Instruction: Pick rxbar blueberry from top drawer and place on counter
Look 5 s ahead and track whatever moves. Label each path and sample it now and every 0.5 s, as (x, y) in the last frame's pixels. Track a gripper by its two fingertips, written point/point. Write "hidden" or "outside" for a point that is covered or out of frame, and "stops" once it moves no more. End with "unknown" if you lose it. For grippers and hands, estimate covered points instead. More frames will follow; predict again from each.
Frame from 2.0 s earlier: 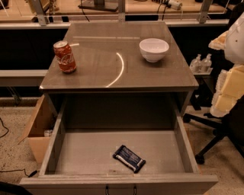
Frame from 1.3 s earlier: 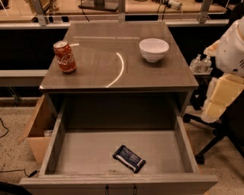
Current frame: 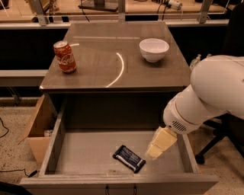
robot gripper with yellow fingers: (150, 157)/(168, 109) (147, 158)/(165, 112) (139, 161)/(157, 121) (132, 163)/(151, 126) (125, 164)/(145, 131) (118, 166)/(139, 136) (114, 168)/(135, 139) (115, 170)/(137, 143) (118, 172)/(138, 146) (117, 174)/(136, 148) (119, 174)/(136, 149)

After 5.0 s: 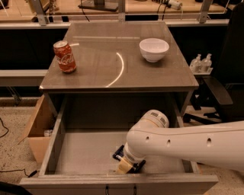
dark blue RXBAR snack bar: (129, 159) (130, 159) (130, 159) (132, 160) (133, 158) (139, 151) (150, 138) (155, 115) (150, 93) (140, 75) (129, 64)
robot gripper with yellow fingers: (119, 174)/(136, 149) (121, 171)/(134, 150) (125, 165)/(132, 155) (127, 165)/(133, 156) (127, 164)/(134, 154) (134, 156)/(140, 147) (146, 142)/(152, 133) (151, 121)/(156, 110) (146, 100)/(151, 87) (136, 83)/(141, 69) (126, 72)/(130, 59)

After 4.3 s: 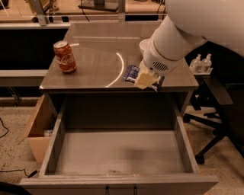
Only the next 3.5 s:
dark blue RXBAR snack bar: (144, 78) (133, 68) (122, 57) (112, 48) (102, 38) (98, 36) (96, 39) (96, 44)
robot gripper with yellow fingers: (140, 87)/(144, 72) (130, 76)/(133, 62) (120, 64)/(122, 52) (109, 54)/(112, 43) (101, 44)/(103, 33) (96, 42)/(98, 31) (95, 42)/(97, 30) (95, 43)/(97, 30)

